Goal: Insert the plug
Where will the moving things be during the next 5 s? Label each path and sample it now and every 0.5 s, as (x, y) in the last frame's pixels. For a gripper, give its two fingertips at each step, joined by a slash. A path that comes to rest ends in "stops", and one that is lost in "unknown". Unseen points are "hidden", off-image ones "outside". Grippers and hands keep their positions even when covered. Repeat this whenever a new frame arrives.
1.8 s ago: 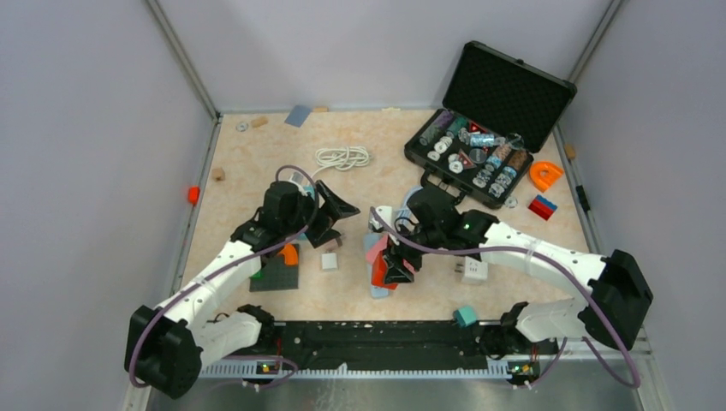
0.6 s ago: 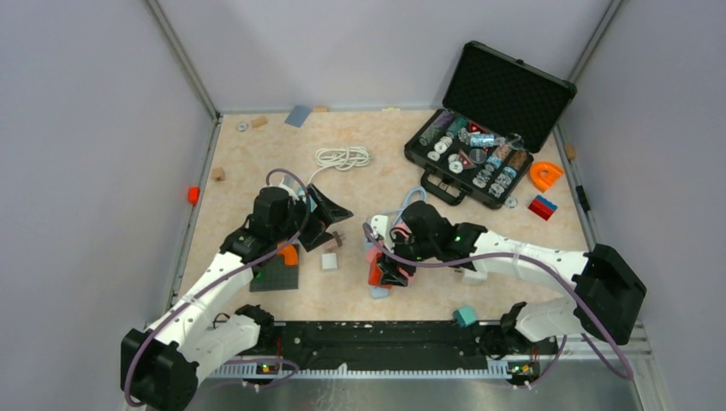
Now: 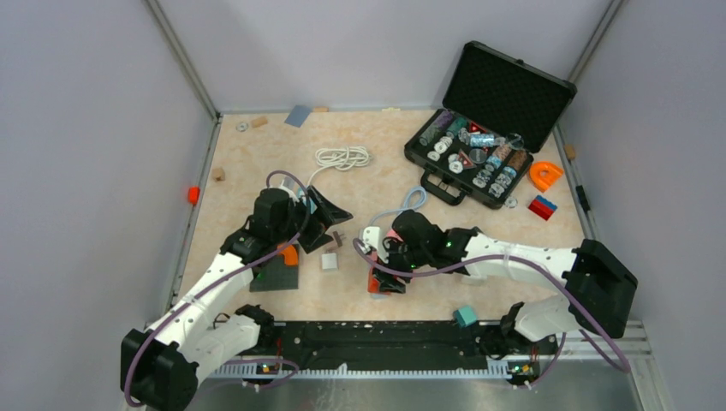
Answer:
robot's left gripper: (333, 236)/(350, 215) (333, 236)/(350, 215) (335, 237)/(352, 217) (339, 241)/(356, 220) (341, 243)/(358, 223) (342, 245)/(358, 225) (342, 246)/(358, 226) (342, 248)/(358, 228) (345, 254)/(361, 234) (348, 258)/(364, 238) (368, 283)/(384, 271)

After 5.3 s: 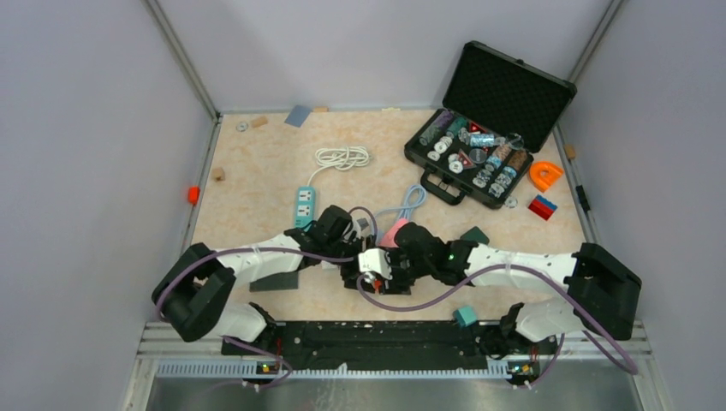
robot's left gripper: (377, 289)/(391, 281) (383, 290)/(391, 285) (384, 290)/(391, 286) (366, 265)/(387, 258) (356, 242)/(381, 235) (368, 267)/(386, 262) (382, 273)/(393, 271) (384, 273)/(386, 273) (369, 255)/(392, 255) (343, 233)/(373, 229) (343, 237)/(371, 230)
robot's right gripper: (384, 287)/(382, 266) (389, 286)/(389, 265) (394, 281)/(400, 253) (400, 240)/(423, 213) (403, 238)/(429, 223) (402, 267)/(410, 265) (404, 276)/(407, 275) (406, 277)/(407, 276) (399, 263)/(405, 261) (421, 219)/(449, 216) (469, 246)/(505, 252)

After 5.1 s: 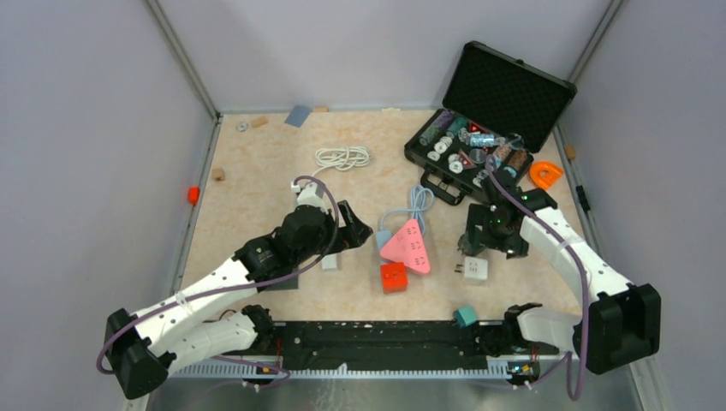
white cube plug adapter: (475, 269) (475, 269) (473, 268) (472, 265) (460, 227) (442, 208) (424, 210) (406, 212) (405, 212) (404, 205) (407, 173)
robot's left gripper: (343, 237)/(371, 230) (346, 238)/(375, 232) (345, 236)/(372, 229) (343, 234)/(371, 226) (343, 231)/(368, 219) (348, 220)/(368, 204) (368, 213)/(386, 198) (372, 207)/(391, 194) (373, 208)/(392, 195) (381, 209)/(397, 195) (381, 192)/(382, 175)
robot's right gripper: (470, 249)/(506, 256) (460, 265)/(490, 273) (464, 264)/(483, 269) (459, 266)/(479, 271) (457, 218)/(478, 221) (421, 209)/(437, 204) (411, 206)/(423, 197) (405, 212)/(417, 202) (403, 215)/(415, 203) (400, 215)/(410, 199) (401, 184)/(412, 170)

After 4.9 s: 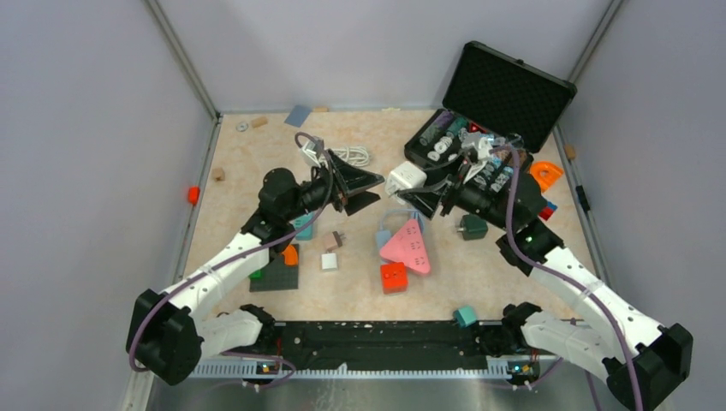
white cube plug adapter: (405, 179) (412, 160) (416, 150) (415, 156) (415, 158) (399, 162) (383, 166) (377, 178) (377, 194) (380, 205) hidden
robot's left gripper: (380, 194)/(383, 177) (399, 174)/(386, 156) (422, 155)/(395, 135) (431, 159)/(407, 138) (432, 160)/(408, 139) (411, 162)/(398, 149) (390, 170)/(389, 156) (347, 176)/(363, 182) (352, 192)/(363, 212) (377, 195)/(386, 217) (377, 197)/(387, 218)
robot's right gripper: (401, 189)/(411, 173) (411, 160)/(418, 141) (418, 161)/(424, 138) (415, 166)/(421, 142) (416, 167)/(427, 143) (415, 177)/(439, 162) (420, 192)/(447, 179) (408, 176)/(438, 168) (384, 191)/(411, 190) (372, 203)/(395, 206) (371, 213)/(382, 214)

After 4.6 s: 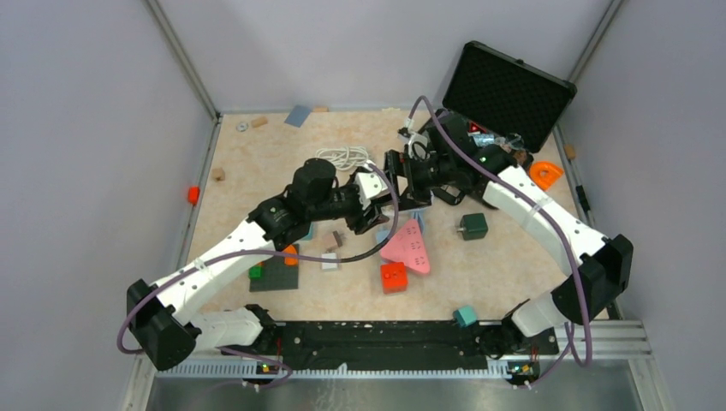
white cube plug adapter: (383, 205) hidden (428, 203) (434, 206) (431, 208) (424, 212) (421, 217) (419, 220) stops
robot's left gripper: (380, 196)/(388, 218) (376, 195)/(387, 220) (369, 200)/(394, 217) (346, 232)/(369, 221) (368, 244)/(391, 234) (373, 263)/(392, 255) (377, 262)/(392, 256) stops
robot's right gripper: (369, 206)/(392, 209) (370, 213)/(383, 214) (403, 206)/(418, 209) (430, 207)/(447, 208) (424, 211)/(440, 212) (414, 217)/(430, 217) (414, 219)/(431, 219) (413, 226)/(430, 226) stops

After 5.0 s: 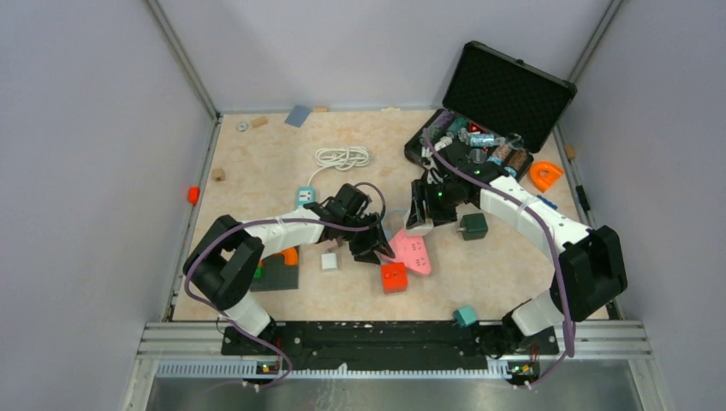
robot's right gripper: (412, 225)/(429, 225) (415, 227)/(432, 225) (412, 230)/(429, 231) (415, 228)/(432, 232) (418, 225)/(432, 232) (417, 227)/(431, 231) (422, 229)/(437, 230) (424, 232)/(438, 232) stops

